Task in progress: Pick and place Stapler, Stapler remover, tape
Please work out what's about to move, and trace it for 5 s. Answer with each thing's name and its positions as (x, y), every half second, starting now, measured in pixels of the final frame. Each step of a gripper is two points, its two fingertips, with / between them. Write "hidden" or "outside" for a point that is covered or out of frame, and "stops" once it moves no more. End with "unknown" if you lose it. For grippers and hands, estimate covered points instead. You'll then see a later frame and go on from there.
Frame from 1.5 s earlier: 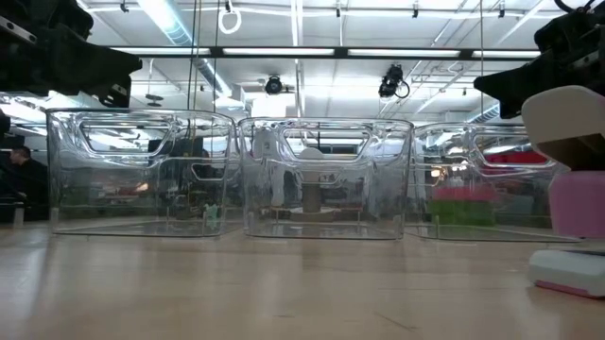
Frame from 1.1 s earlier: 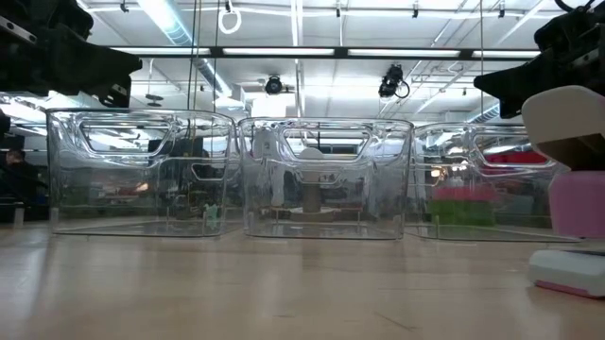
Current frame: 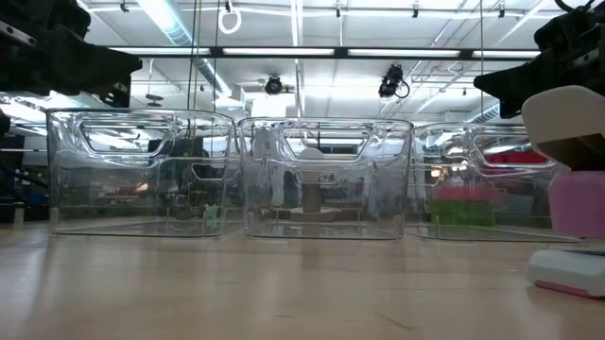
robot's left gripper: (136, 61)/(132, 59) (138, 30)/(135, 28) outside outside outside outside outside outside outside (211, 38)/(211, 37) (214, 88)/(215, 88)

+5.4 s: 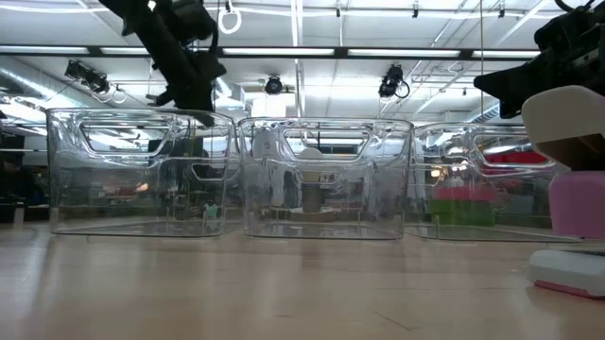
robot's left gripper: (212, 126)/(216, 124) (200, 162)/(213, 160) (201, 184)/(213, 181) (203, 200)/(215, 198) (207, 203)/(216, 202) (206, 210)/(213, 209) (214, 202)/(221, 201) (206, 204)/(213, 203) (207, 203)/(214, 203) (207, 208)/(213, 207) (208, 208)/(212, 208)

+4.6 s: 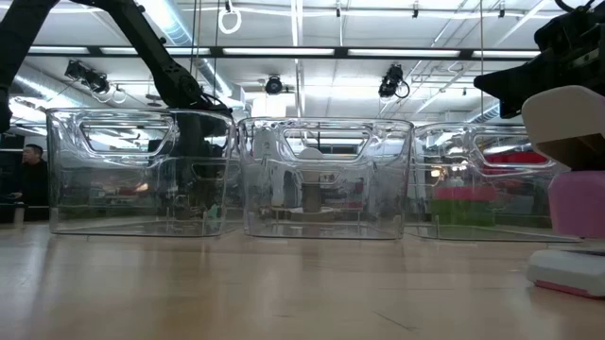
teal staple remover: (211, 212) (211, 212) (212, 208) (216, 185) (221, 162) (227, 140) (237, 124) (229, 132) (210, 155) (194, 178) (196, 201)
robot's left gripper: (207, 208)/(213, 207) (209, 208)/(212, 208) (211, 208)/(211, 208) (214, 192)/(214, 192) (224, 157)/(224, 157) (235, 133)/(235, 133) (246, 116)/(246, 116) (239, 111)/(239, 111) (214, 133)/(213, 133) (206, 171)/(206, 171) (209, 183)/(209, 183)

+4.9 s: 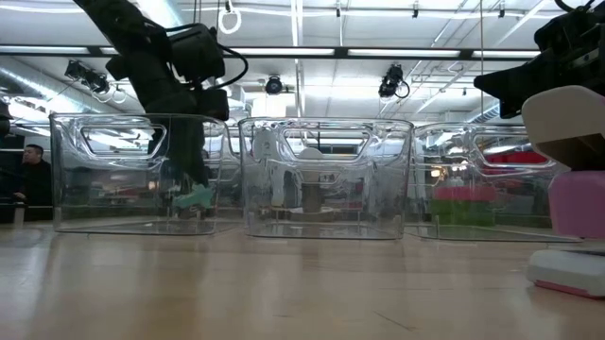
teal staple remover: (195, 197) (199, 215) (199, 215) (199, 215) (199, 215) (199, 215) (199, 215) (205, 215) stops
robot's left gripper: (209, 183)/(209, 183) (210, 182)/(210, 179) (233, 148)/(233, 140) (228, 130)/(230, 128) (150, 153)/(151, 152) (94, 172)/(91, 170) (98, 173)/(98, 173) (113, 172)/(113, 171) (115, 169)/(115, 169) (117, 166)/(117, 166) (156, 147)/(156, 147)

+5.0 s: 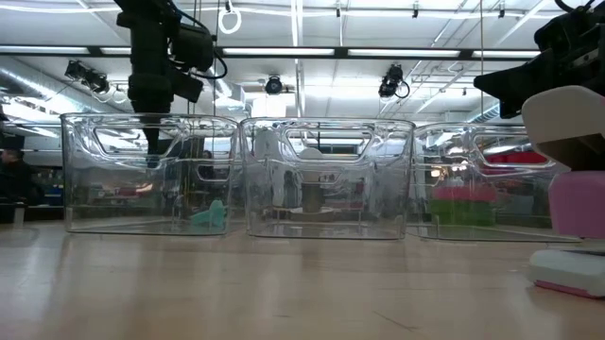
robot's left gripper: (156, 147)/(156, 147) (187, 145)/(187, 145) (209, 153)/(209, 153) (208, 168)/(208, 163) (205, 181)/(203, 177) (200, 185)/(196, 184) (196, 190)/(186, 187) (196, 192)/(186, 190) (212, 185)/(206, 183) (211, 197)/(205, 194) (211, 203)/(204, 200)

